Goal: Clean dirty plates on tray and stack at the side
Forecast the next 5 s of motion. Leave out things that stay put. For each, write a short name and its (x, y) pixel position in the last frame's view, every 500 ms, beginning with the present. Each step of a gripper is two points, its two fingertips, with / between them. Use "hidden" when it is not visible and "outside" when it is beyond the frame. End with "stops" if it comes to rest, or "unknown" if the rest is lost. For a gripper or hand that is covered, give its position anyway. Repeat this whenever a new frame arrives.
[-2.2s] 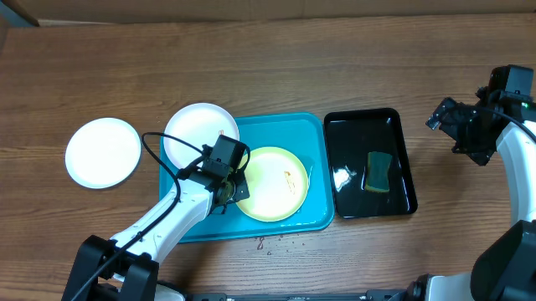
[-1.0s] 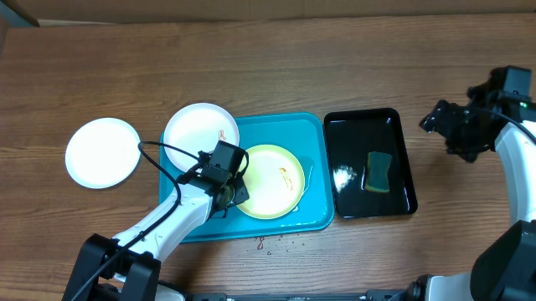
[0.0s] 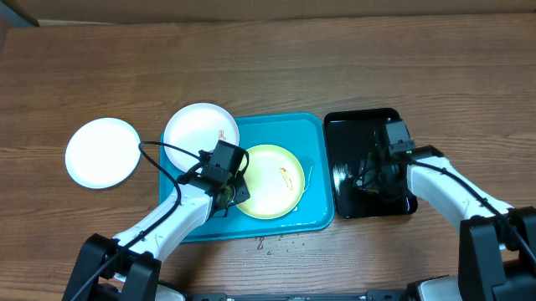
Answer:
green and yellow sponge: (376, 174) (375, 176) (373, 176) (370, 172) (368, 171) (370, 170) (371, 166) (371, 164) (369, 172) (367, 180) (371, 165)
robot's right gripper: (363, 180)/(392, 185) (366, 171)/(386, 175) (364, 170)/(389, 174) (358, 163)/(383, 166) (358, 155)/(386, 159) (359, 154)/(385, 158) (369, 164)/(372, 165) (370, 155)/(370, 155) (357, 169)/(377, 172) (367, 178)/(368, 178) (370, 159)/(371, 159)

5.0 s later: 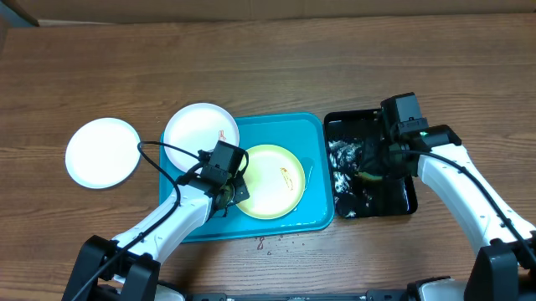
green and yellow sponge: (371, 165) (370, 169) (367, 164) (335, 162) (299, 170) (291, 174) (288, 172) (288, 171) (288, 173) (284, 175) (280, 177)
robot's right gripper: (370, 159)/(371, 159) (368, 165)/(368, 166) (369, 163)/(369, 163) (335, 159)/(335, 159) (296, 172)/(296, 172) (295, 170)/(295, 170) (290, 172)/(298, 168) (288, 166)/(299, 161) (297, 169)/(301, 168) (294, 171)/(295, 170) (287, 175)/(288, 175)

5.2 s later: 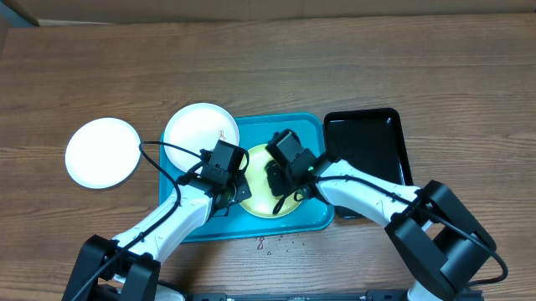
yellow plate: (271, 181) (272, 181) (272, 180) (271, 180) (270, 181) (268, 186) (263, 169) (257, 151) (263, 147) (271, 147) (257, 145)
green and yellow sponge: (279, 178) (278, 160) (283, 169) (283, 170) (300, 160) (386, 135) (384, 152) (381, 170) stops
robot's left gripper: (234, 190)/(235, 190) (234, 190)/(235, 190) (234, 190)/(235, 190) (234, 190)/(234, 190) (234, 190)/(234, 190) (230, 195)/(230, 195) (216, 176)/(216, 176) (221, 153)/(221, 153) (247, 150)/(247, 150) (250, 147)/(250, 147) (233, 135)/(233, 135)
robot's right gripper: (278, 179)/(279, 178) (278, 155)/(279, 155) (289, 172)/(290, 172) (279, 175)/(279, 175) (294, 153)/(294, 153) (385, 132)/(385, 133) (388, 152)/(389, 152) (373, 167)/(386, 169) (360, 164)/(395, 172) stops

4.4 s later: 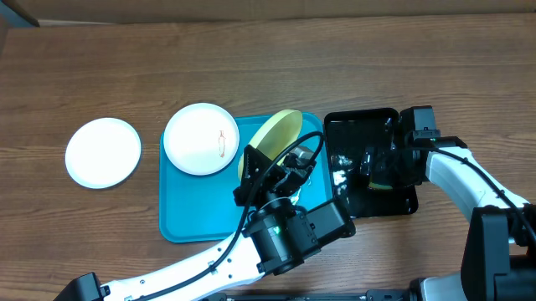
yellow plate: (270, 146) (278, 152) (172, 115) (121, 141) (102, 152) stops
white plate with red stain: (201, 139) (201, 139) (201, 139) (201, 139) (201, 139) (201, 139) (200, 139) (200, 140) (217, 139) (245, 148) (268, 163)
robot's left gripper: (247, 147)/(248, 147) (245, 141)/(245, 141) (138, 131)/(138, 131) (82, 175)/(82, 175) (69, 177)/(73, 170) (107, 154)/(118, 136) (160, 151)/(178, 141) (162, 159)/(169, 155) (181, 158)/(186, 155) (219, 170)/(227, 169) (233, 176)/(239, 176)

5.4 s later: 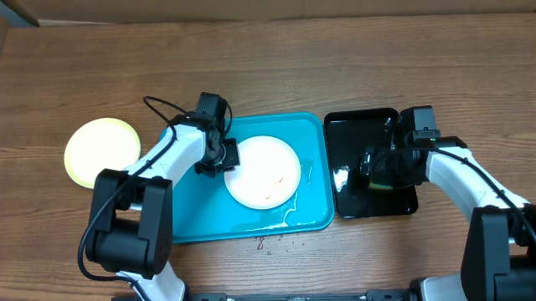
white plate with red stain: (262, 172) (262, 164) (261, 162) (260, 160) (261, 159) (262, 158) (264, 159) stops
green and yellow sponge: (382, 173) (382, 173) (379, 174) (377, 175) (372, 178) stops
robot's right gripper: (360, 164)/(395, 172) (360, 164)/(395, 172) (360, 164)/(395, 172) (359, 159)/(393, 166) (348, 174)/(380, 183) (360, 174)/(395, 186) (358, 168)/(392, 183) (355, 166)/(380, 174) (358, 169)/(379, 175) (360, 180)/(380, 185) (359, 168)/(381, 173)

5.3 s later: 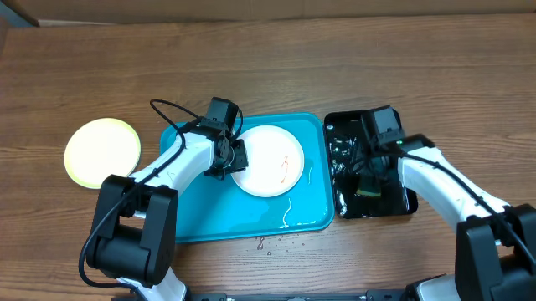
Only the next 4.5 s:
green and yellow sponge: (369, 181) (368, 179) (367, 178) (367, 179) (367, 179) (367, 179) (368, 181) (372, 184) (371, 178) (374, 165)
robot's left gripper: (229, 167)/(240, 165) (230, 166)/(240, 164) (227, 166)/(244, 162) (224, 165)/(227, 165) (219, 177)/(236, 173) (226, 166)/(230, 166) (229, 167)/(233, 166) (229, 167)/(235, 166) (232, 167)/(233, 166) (235, 166)/(235, 166)
robot's right gripper: (358, 162)/(382, 167) (358, 168)/(387, 174) (358, 176)/(389, 182) (359, 177)/(388, 183) (359, 178)/(388, 183) (357, 178)/(386, 184) (370, 186)/(371, 186) (358, 169)/(385, 173) (374, 181)/(374, 181) (374, 159)/(375, 159)

